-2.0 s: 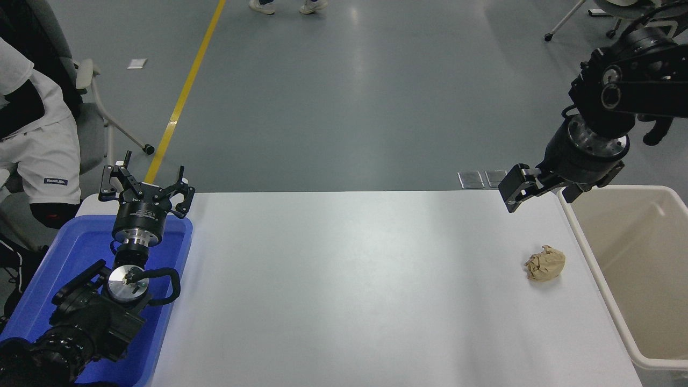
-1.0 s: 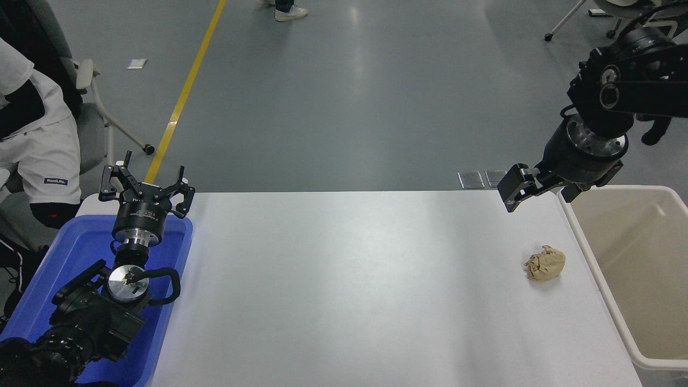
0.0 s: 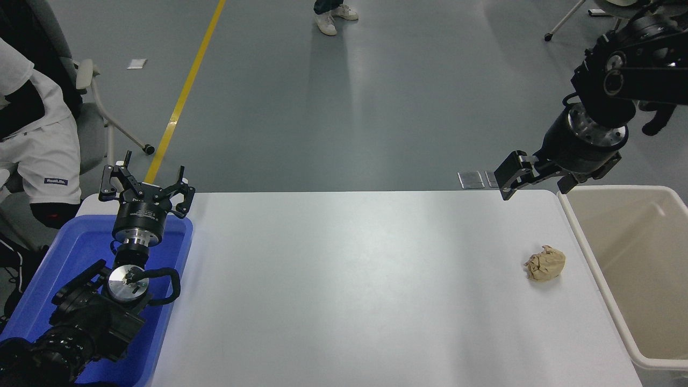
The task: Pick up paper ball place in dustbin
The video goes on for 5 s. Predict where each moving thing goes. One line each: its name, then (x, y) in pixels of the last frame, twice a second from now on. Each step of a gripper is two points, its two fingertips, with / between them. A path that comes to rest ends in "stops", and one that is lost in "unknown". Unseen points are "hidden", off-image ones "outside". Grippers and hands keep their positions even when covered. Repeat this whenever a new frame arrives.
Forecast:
robot's right gripper: (507, 193)/(561, 188) (509, 192)/(563, 188) (515, 193)/(569, 188) (516, 205)/(570, 206) (523, 239)/(573, 242) (519, 251)/(565, 251) (525, 252)/(569, 253) (534, 255)/(579, 259) (534, 257)/(578, 266) (533, 257)/(571, 268) (534, 264)/(551, 270)

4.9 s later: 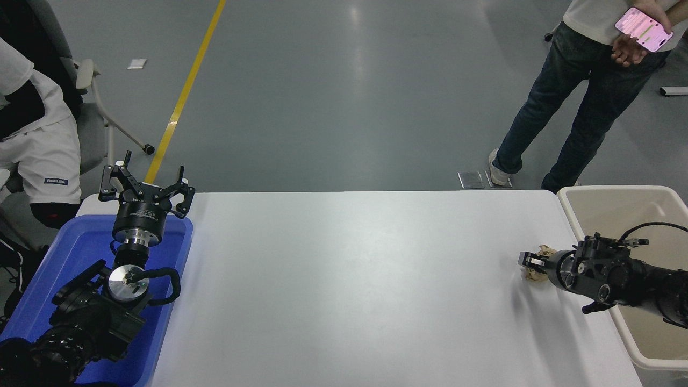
crumpled brown paper ball: (542, 263) (536, 268) (532, 268) (529, 270) (531, 273) (542, 241) (554, 154) (583, 130) (625, 118) hidden hidden
robot's right gripper: (534, 262)/(557, 270) (537, 274)/(537, 274) (533, 271)/(533, 271) (532, 272)/(532, 272) (536, 270)/(536, 270) (544, 227)/(544, 227) (557, 152)/(557, 152) (571, 113)/(571, 113) (632, 119)/(632, 119) outside outside

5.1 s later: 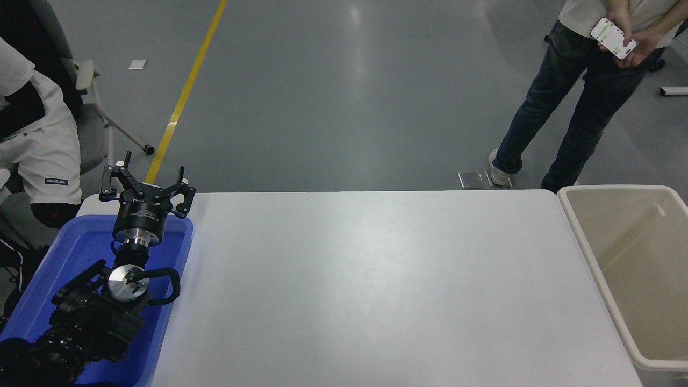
robot's right gripper: outside outside outside outside outside outside outside outside outside (658, 153)/(635, 192) (593, 134)/(558, 166)

